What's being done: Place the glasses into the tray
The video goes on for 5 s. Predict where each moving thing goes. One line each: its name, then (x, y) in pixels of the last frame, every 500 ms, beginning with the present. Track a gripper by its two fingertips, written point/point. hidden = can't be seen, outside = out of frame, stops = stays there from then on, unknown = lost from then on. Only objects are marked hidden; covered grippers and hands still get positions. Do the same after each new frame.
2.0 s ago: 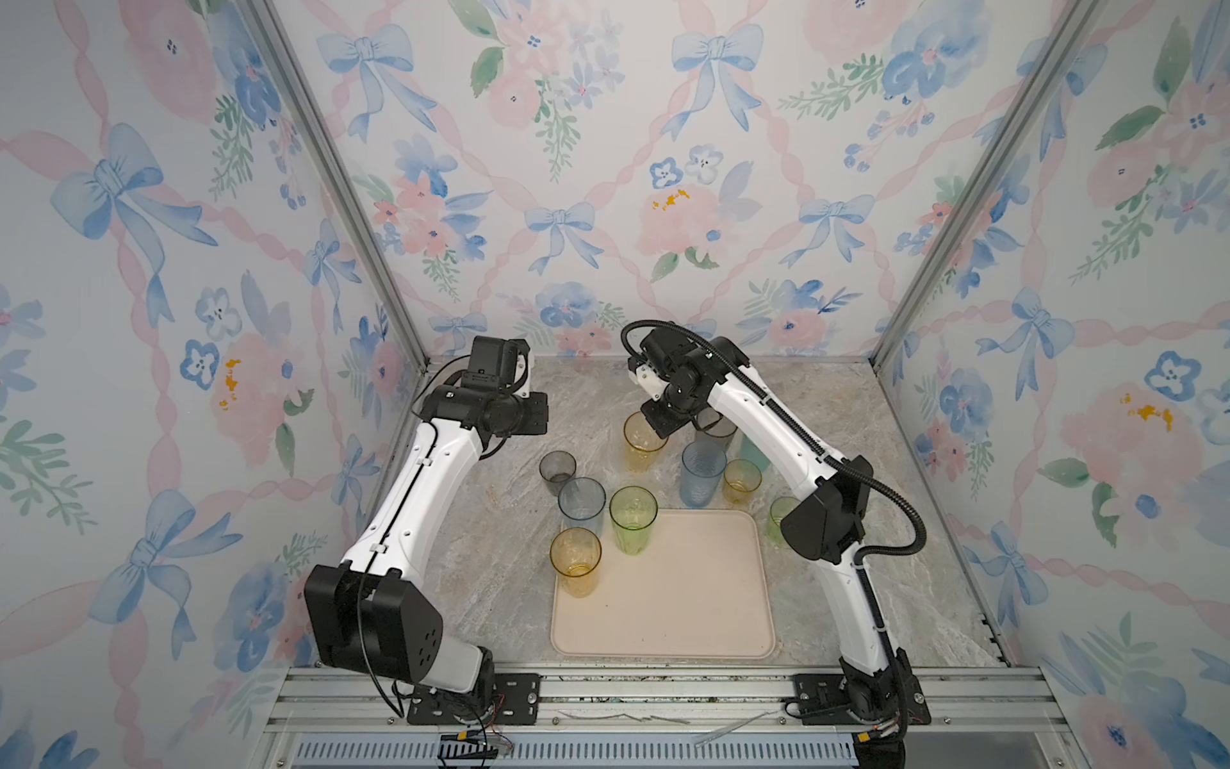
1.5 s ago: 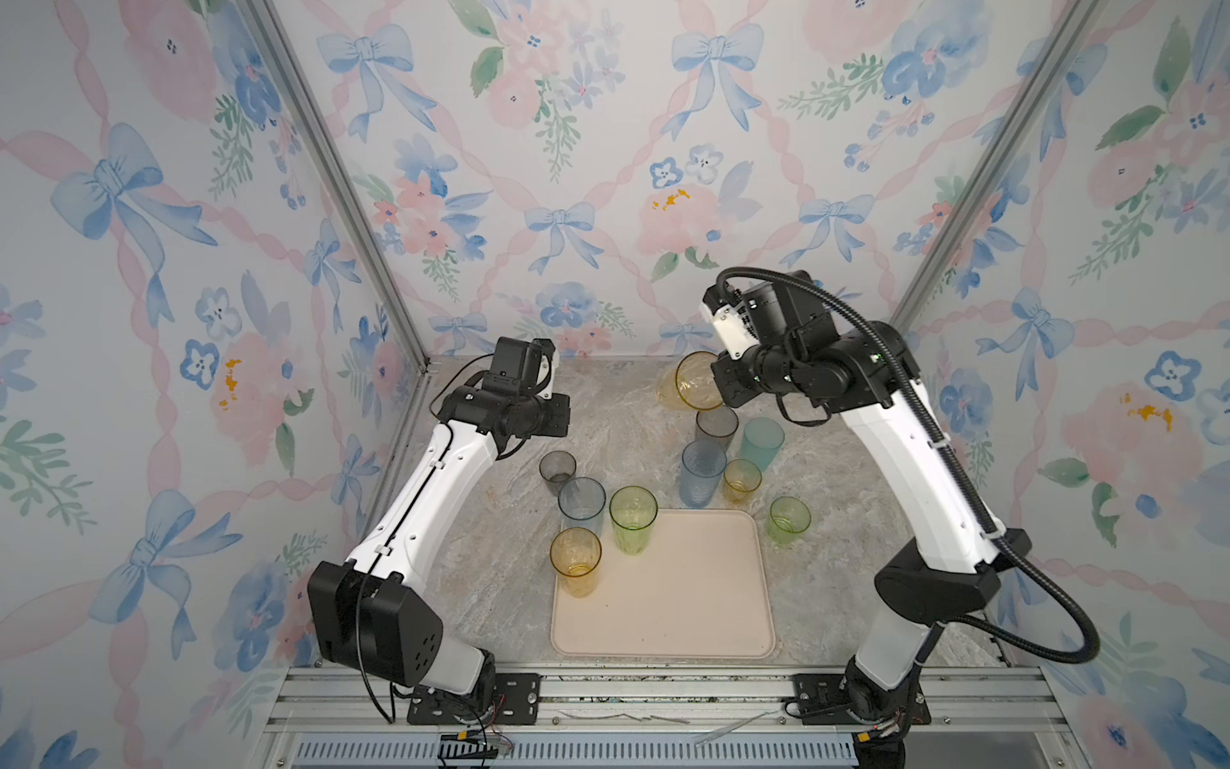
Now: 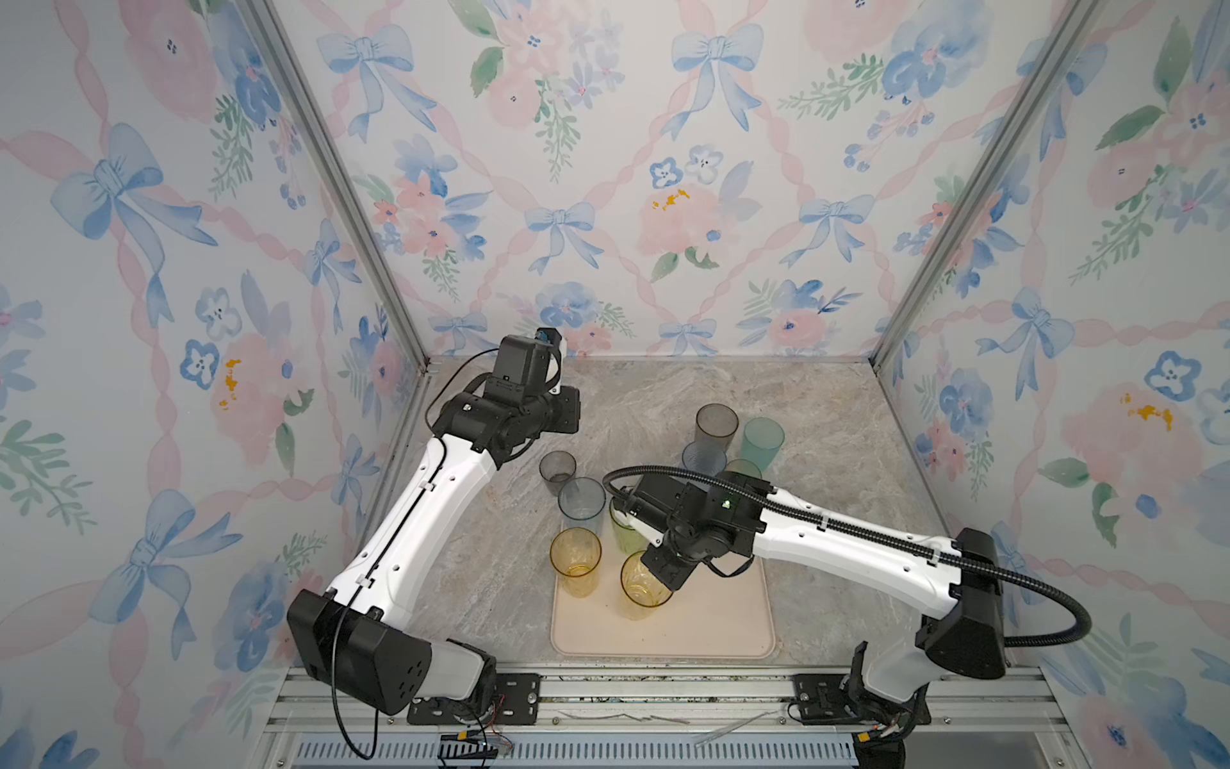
robot's left gripper: (564, 403)/(577, 404) (564, 405)/(577, 405) (559, 403)/(572, 404) (554, 402)/(567, 403) (551, 403)/(564, 403) (551, 403)/(564, 404) (556, 407)/(570, 408) (636, 426)/(646, 429) (671, 428)/(686, 434) (686, 438)/(701, 445) (683, 444)/(696, 451)
robot's right gripper: (659, 562)/(660, 561) (651, 554)/(653, 553) (649, 551)/(650, 550) (646, 550)/(647, 549) (642, 549)/(646, 544) (635, 549)/(647, 536) (652, 524)/(671, 509) (771, 451)/(799, 448) (780, 456)/(808, 456) stops

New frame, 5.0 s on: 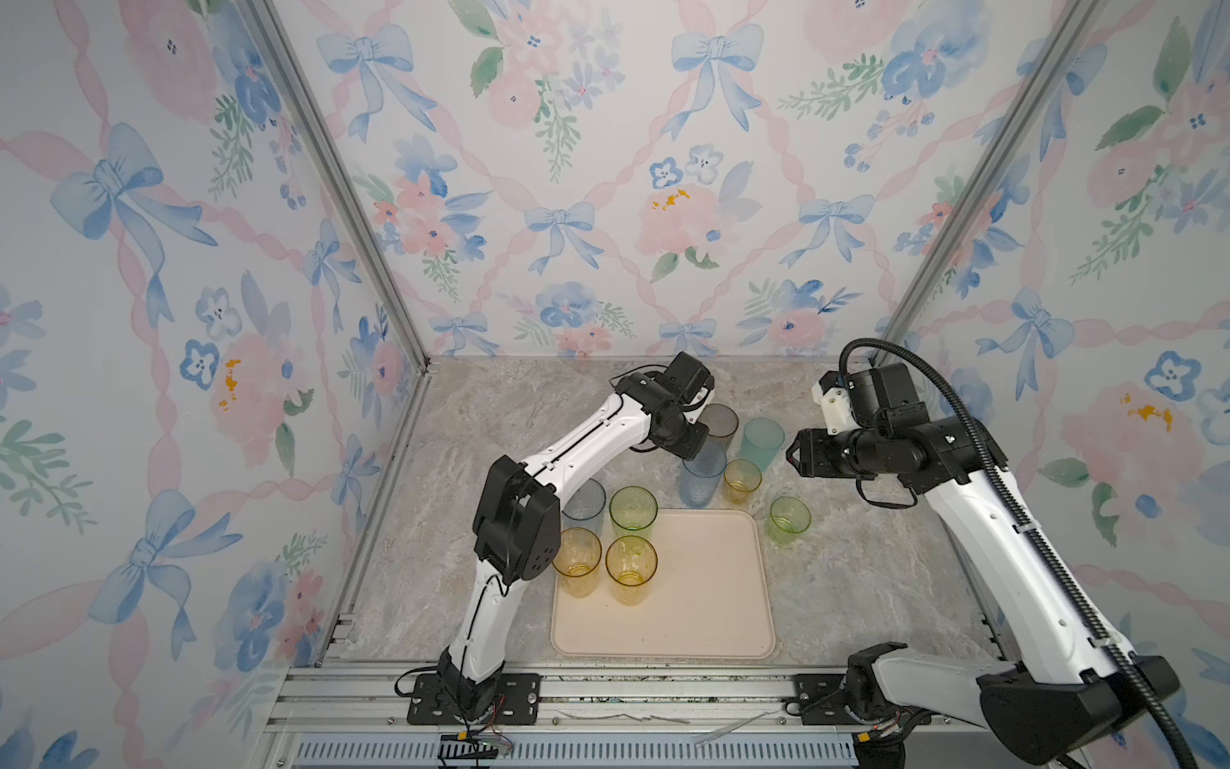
tall blue glass: (701, 473) (701, 473) (701, 473) (698, 468) (695, 456) (700, 484) (699, 505) (695, 518) stops
robot's left gripper: (683, 444)/(696, 451) (684, 447)/(695, 453) (684, 449)/(689, 452) (685, 448)/(686, 448) (681, 434)/(681, 434) (687, 458)/(688, 458) (691, 482)/(692, 483) (685, 490)/(686, 491) (682, 496)/(682, 497) stops
robot's right gripper: (788, 455)/(816, 456) (797, 458)/(824, 460) (797, 459)/(824, 461) (795, 461)/(822, 463) (791, 461)/(817, 463) (769, 476)/(794, 476) (764, 489)/(789, 489) stops

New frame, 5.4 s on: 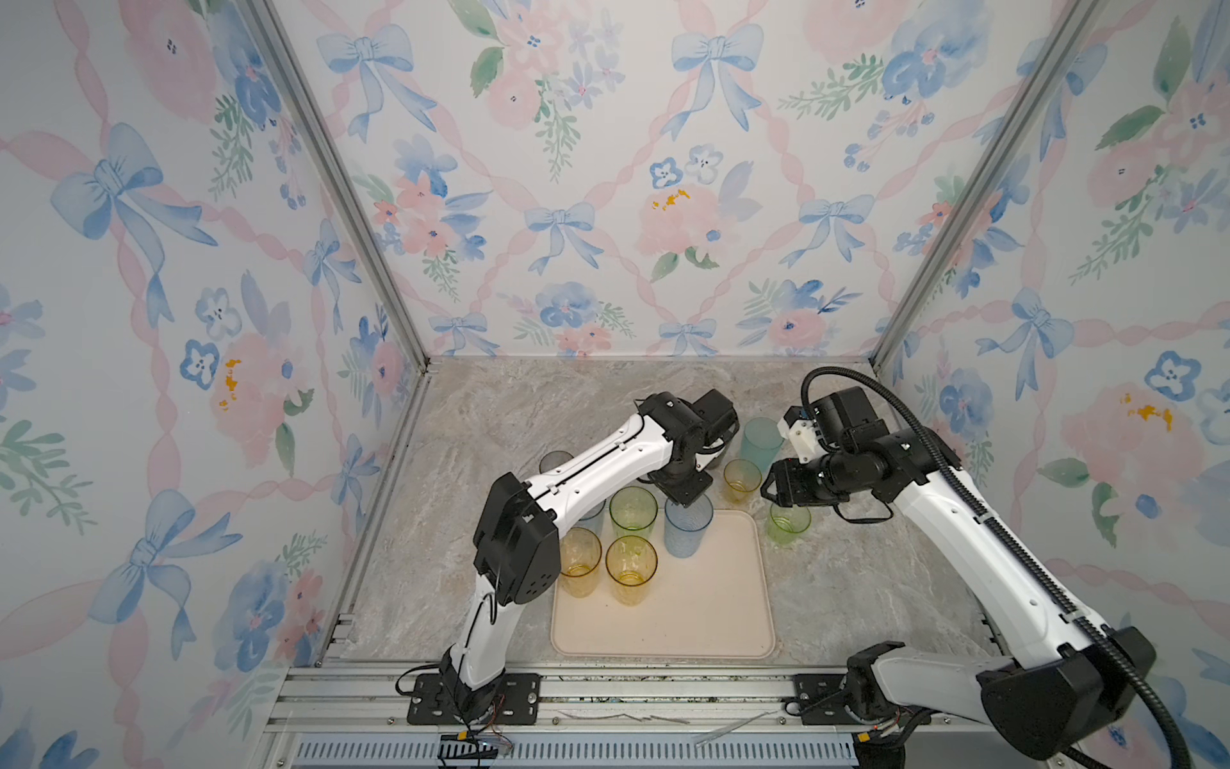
robot's left gripper: (674, 491)/(682, 498) (674, 484)/(683, 492) (682, 394)/(692, 399) (691, 404)/(703, 410) (695, 405)/(706, 410) (698, 404)/(710, 408) (696, 402)/(705, 406) (653, 337)/(665, 342) (596, 354)/(610, 357) (592, 354)/(605, 358) (585, 353)/(598, 356)
robot's right gripper: (761, 493)/(786, 492) (762, 493)/(787, 492) (777, 483)/(803, 484) (784, 477)/(810, 479) (786, 470)/(813, 473) (783, 464)/(810, 467) (781, 457)/(807, 460) (746, 405)/(762, 407) (722, 404)/(736, 403) (728, 410)/(740, 408) (725, 421)/(734, 420)

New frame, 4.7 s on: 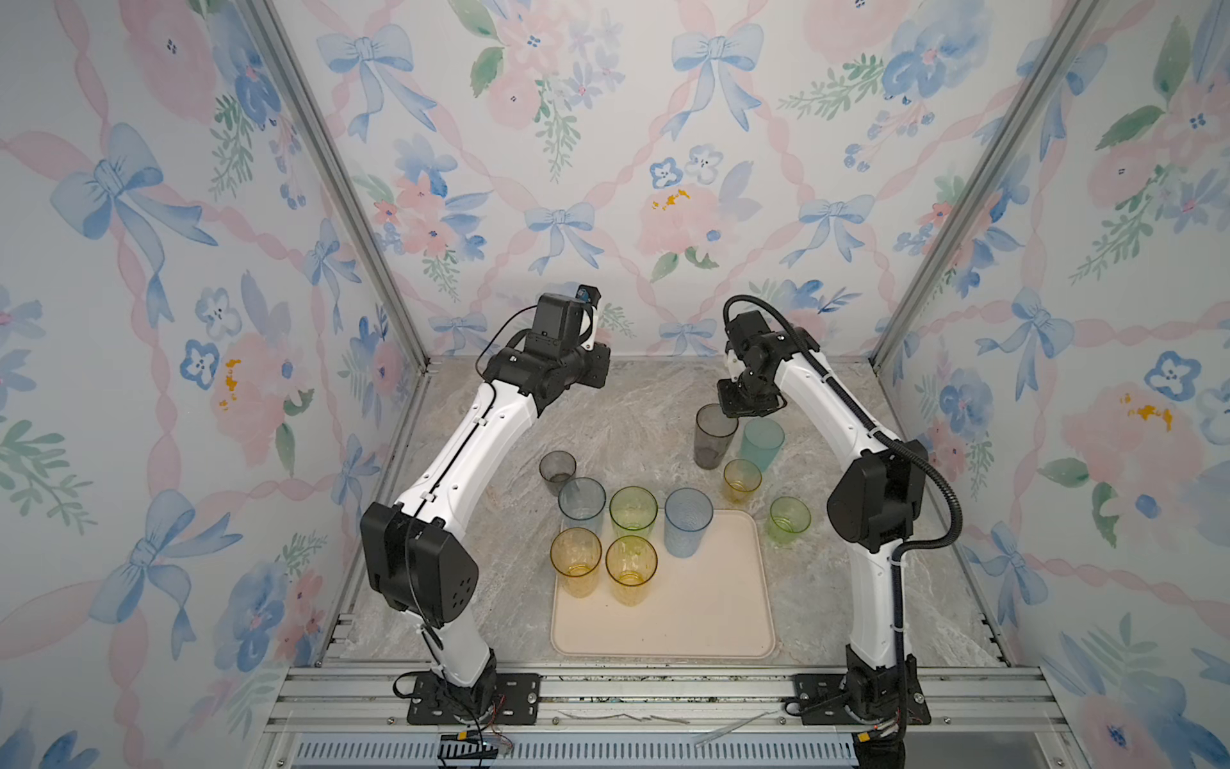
tall dark grey glass: (715, 436) (715, 436) (704, 431) (723, 377) (796, 504) (720, 563) (694, 577) stops
robot's left gripper: (590, 354)/(604, 357) (584, 353)/(597, 355) (583, 359)/(596, 361) (576, 378)/(589, 380) (568, 376)/(582, 378) (576, 385)/(590, 388) stops
robot's right gripper: (726, 414)/(738, 413) (726, 421)/(732, 420) (723, 421)/(724, 421) (745, 370)/(747, 370) (826, 494)/(828, 494) (738, 563)/(740, 563) (706, 565)/(708, 564) (711, 560)/(713, 559) (710, 562)/(712, 562) (708, 564)/(713, 561) (701, 561)/(713, 555)

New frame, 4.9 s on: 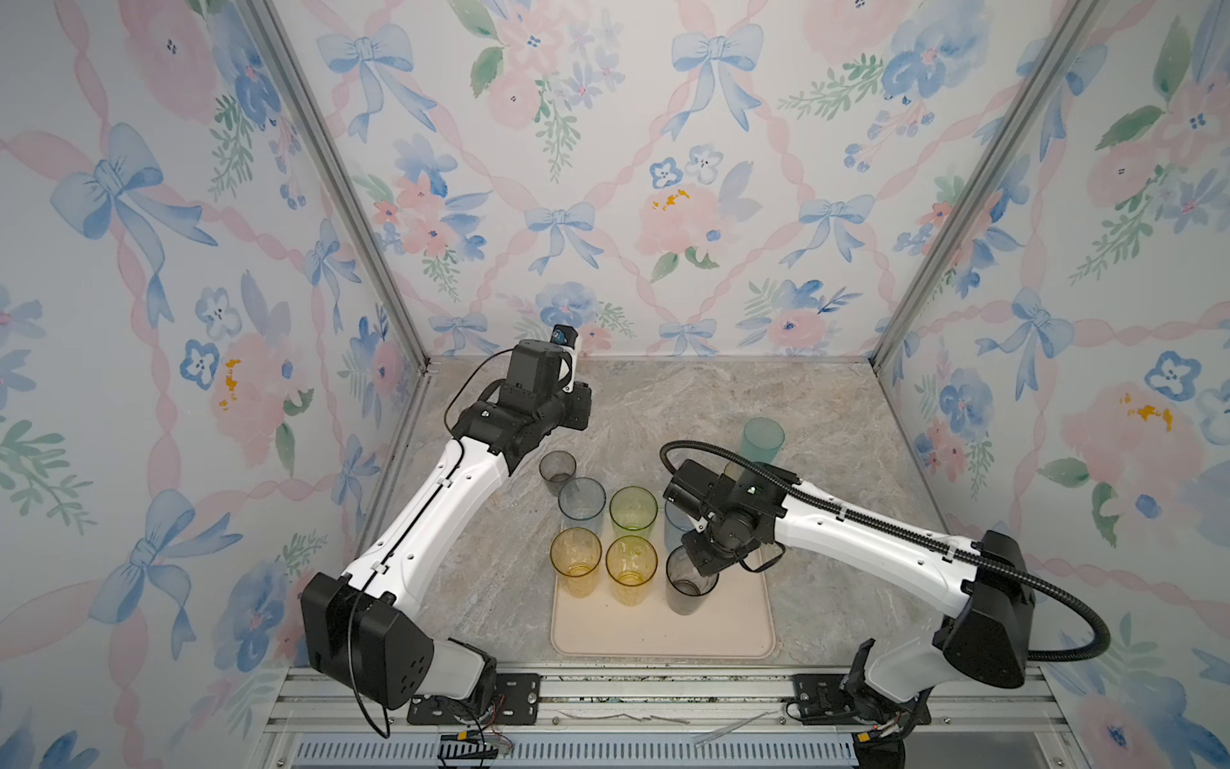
robot's left gripper: (571, 390)/(587, 393) (572, 391)/(588, 394) (573, 393)/(589, 396) (576, 394)/(591, 397) (573, 399)/(588, 401) (537, 430)/(551, 430) (540, 462)/(552, 462) (538, 467)/(550, 467) (536, 472)/(546, 471) (541, 471)/(543, 471) (543, 462)/(544, 462)
robot's right gripper: (702, 561)/(712, 556) (700, 555)/(718, 546) (730, 528)/(750, 523) (804, 451)/(821, 453) (792, 433)/(804, 435) (780, 430)/(793, 432) stops

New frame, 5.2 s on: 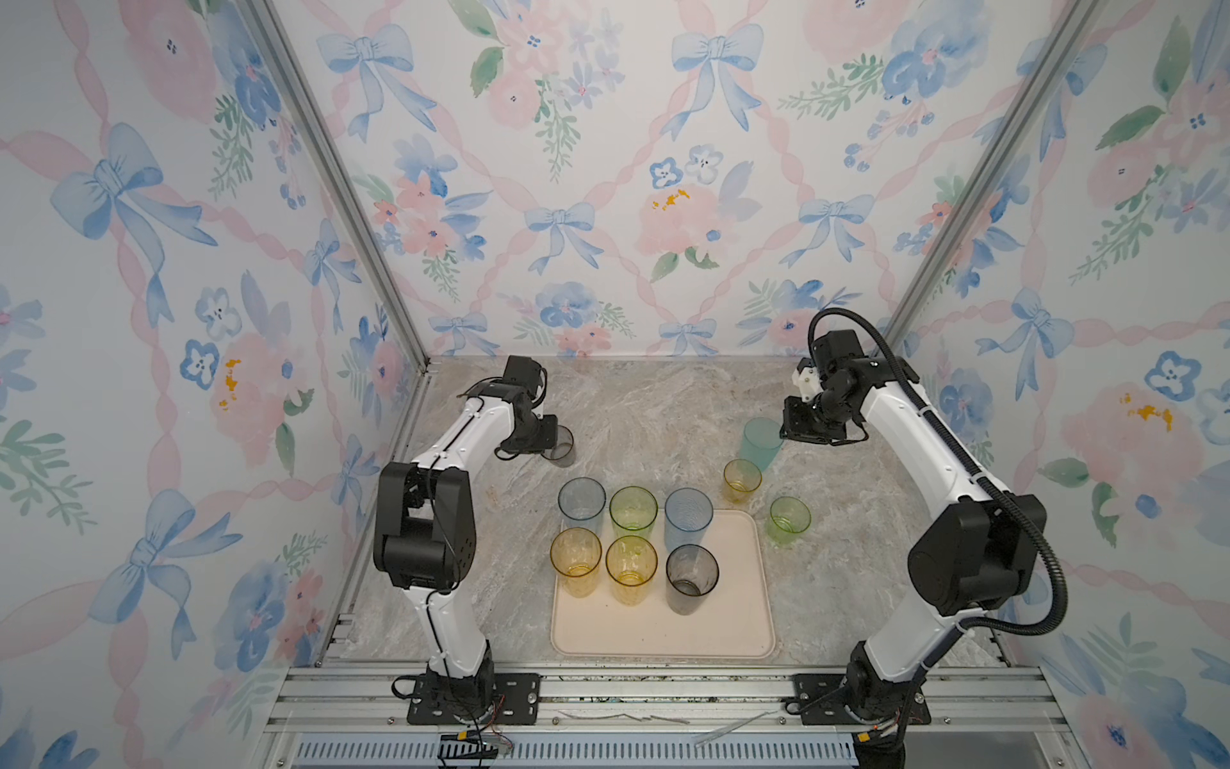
small grey glass: (557, 446) (567, 398) (627, 381) (655, 393) (661, 398) (663, 399) (664, 400) stops
robot's left gripper: (543, 448)/(544, 447) (553, 400)/(554, 400) (621, 384)/(622, 385) (643, 392)/(644, 392) (651, 395)/(652, 395) (653, 396)/(653, 396) (650, 399)/(651, 399) (647, 395)/(650, 396) (647, 393)/(654, 395) stops
robot's right gripper: (781, 435)/(794, 437) (767, 418)/(778, 418) (714, 404)/(724, 403) (685, 398)/(696, 397) (675, 401)/(685, 400) (676, 399)/(684, 399) stops

